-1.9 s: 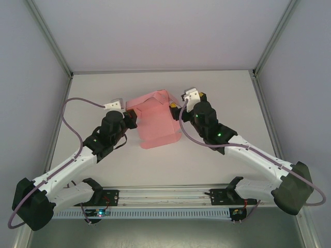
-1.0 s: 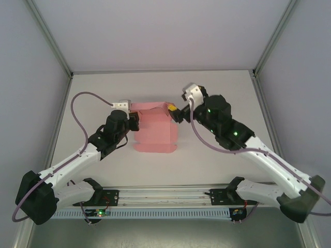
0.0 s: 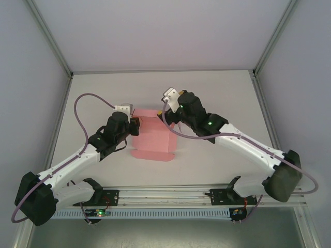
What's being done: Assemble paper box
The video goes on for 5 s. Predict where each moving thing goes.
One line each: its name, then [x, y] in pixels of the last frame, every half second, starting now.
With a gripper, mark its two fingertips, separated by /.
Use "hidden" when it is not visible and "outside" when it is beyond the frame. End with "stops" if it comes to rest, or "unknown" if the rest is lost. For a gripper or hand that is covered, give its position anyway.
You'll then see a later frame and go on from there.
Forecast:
pink paper box: [154, 133] [156, 132] [156, 132] [155, 130] [156, 125] [163, 119] [167, 117] [163, 121] [143, 137] [148, 137] [154, 135]
robot's left gripper: [138, 118]/[139, 118] [140, 118]/[140, 118] [141, 117]/[142, 117] [139, 116]/[140, 116] [139, 115]/[140, 115] [145, 114]/[146, 114] [148, 113]/[148, 113] [146, 109]/[147, 109] [148, 114]/[148, 115] [166, 127]/[166, 128] [176, 111]/[172, 130]
robot's right gripper: [161, 110]/[177, 95] [192, 105]/[204, 99] [177, 126]/[180, 118] [165, 128]/[170, 119] [167, 113]/[171, 109] [174, 100]/[174, 100] [176, 98]/[177, 97] [166, 119]/[184, 106] [202, 118]/[223, 111] [209, 123]/[230, 121] [201, 125]/[220, 122]

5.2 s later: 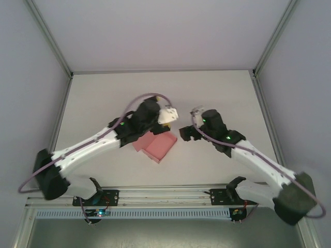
pink paper box: [154, 136] [153, 134] [153, 132] [159, 135] [165, 137] [165, 137] [165, 137] [165, 135] [165, 133] [165, 131] [164, 130]
robot's left gripper: [160, 100]/[169, 120] [88, 117]/[109, 111] [89, 122]/[110, 115] [103, 119]/[123, 115] [126, 117]/[143, 124] [137, 121]/[149, 132] [144, 127]/[149, 132] [147, 127]/[150, 131] [148, 126]/[148, 126] [152, 116]/[153, 116] [154, 111]/[155, 111]
robot's right gripper: [181, 129]/[197, 122] [163, 131]/[173, 126] [168, 131]/[168, 131] [180, 140]/[182, 140] [181, 128]/[197, 123] [180, 124]/[186, 111] [178, 124]/[179, 119] [179, 125]/[180, 121] [180, 122]/[180, 122] [180, 119]/[180, 119] [179, 115]/[179, 115]

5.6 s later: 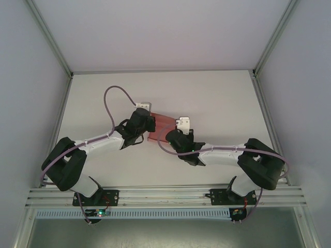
pink paper box: [163, 129] [164, 132] [165, 136] [166, 139] [166, 142] [166, 143] [167, 146] [168, 146] [169, 145] [169, 144] [169, 141]
robot's left gripper: [154, 118]/[155, 118] [154, 126]/[154, 126] [154, 132]/[154, 132] [151, 146]/[151, 146] [142, 145]/[150, 148] [125, 118]/[144, 119] [143, 134]/[158, 133] [153, 141]/[161, 140] [156, 140]/[159, 139] [155, 140]/[156, 140] [155, 139]/[156, 138]
robot's right gripper: [178, 126]/[178, 126] [179, 133]/[179, 133] [178, 140]/[179, 140] [168, 144]/[178, 143] [174, 155]/[192, 150] [184, 138]/[202, 134] [173, 137]/[189, 137] [174, 143]/[184, 145] [181, 141]/[194, 144] [174, 142]/[185, 146] [170, 138]/[175, 141]

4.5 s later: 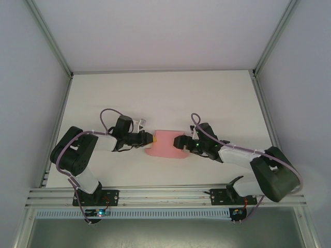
pink paper box: [169, 144] [169, 141] [180, 132] [186, 129] [185, 129] [184, 129] [181, 130] [165, 142] stops
robot's left gripper: [155, 140]/[156, 140] [155, 139]/[156, 138] [161, 116]/[173, 128] [171, 121]/[177, 141] [174, 121]/[178, 137] [179, 122]/[182, 134] [172, 126]/[174, 134] [163, 137]/[163, 145] stops
robot's right gripper: [173, 143]/[185, 146] [170, 138]/[175, 141] [180, 128]/[184, 132] [193, 124]/[195, 131] [190, 124]/[192, 132] [189, 123]/[190, 131] [201, 111]/[209, 122] [182, 130]/[191, 124] [181, 134]/[185, 130] [180, 132]/[180, 132] [177, 128]/[177, 128]

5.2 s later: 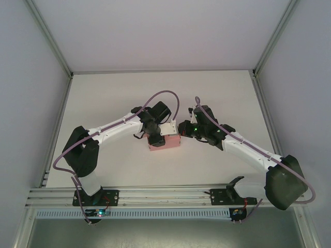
pink paper box: [164, 140] [165, 140] [167, 140] [169, 139] [171, 138] stops
robot's left gripper: [163, 136]/[164, 143] [163, 137]/[164, 143] [165, 137]/[166, 144] [167, 136]/[168, 143] [168, 135]/[169, 141] [169, 135]/[170, 141] [170, 135]/[170, 141] [171, 134]/[172, 141] [171, 134]/[172, 141] [172, 134]/[173, 142] [172, 123]/[176, 142]
robot's right gripper: [177, 128]/[177, 128] [179, 132]/[179, 132] [180, 139]/[182, 138] [179, 138]/[188, 134] [181, 135]/[187, 133] [190, 133]/[198, 131] [184, 129]/[188, 128] [187, 130]/[187, 130] [187, 130]/[187, 130] [187, 132]/[187, 132] [189, 132]/[189, 132]

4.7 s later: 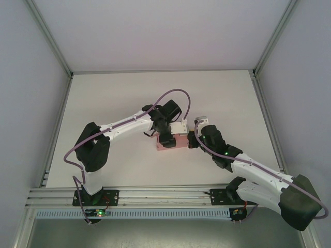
robot's left gripper: [173, 133]/[175, 144] [162, 116]/[170, 135] [147, 123]/[155, 129] [151, 126]/[159, 132] [155, 129]/[159, 131] [154, 128]/[157, 130] [156, 130]/[156, 130] [157, 126]/[157, 126] [156, 128]/[156, 128] [158, 135]/[158, 135] [157, 136]/[161, 137]
robot's right gripper: [188, 132]/[188, 132] [188, 132]/[188, 132] [186, 131]/[186, 131] [186, 131]/[186, 131] [186, 131]/[186, 131] [186, 131]/[186, 131] [186, 131]/[186, 131] [186, 131]/[186, 131] [185, 131]/[185, 131] [186, 134]/[186, 134] [187, 138]/[187, 138]

